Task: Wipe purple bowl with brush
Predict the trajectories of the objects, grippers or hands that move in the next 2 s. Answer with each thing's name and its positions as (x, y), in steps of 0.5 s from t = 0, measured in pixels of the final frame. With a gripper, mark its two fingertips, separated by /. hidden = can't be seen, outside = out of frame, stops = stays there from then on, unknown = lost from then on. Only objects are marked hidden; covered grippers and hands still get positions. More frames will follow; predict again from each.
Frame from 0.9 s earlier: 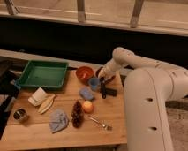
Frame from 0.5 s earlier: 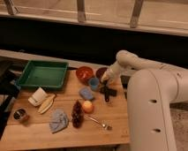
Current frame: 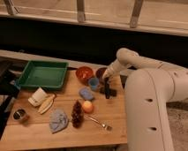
black-handled brush: (107, 85) (103, 86) (105, 87) (103, 85) (102, 82)
blue plastic cup: (94, 84) (94, 84) (96, 85) (98, 88) (98, 89)
robot's right gripper: (107, 78)/(108, 79) (101, 78)/(102, 78) (104, 81)/(105, 82) (104, 77)/(105, 77) (100, 77)/(101, 77)

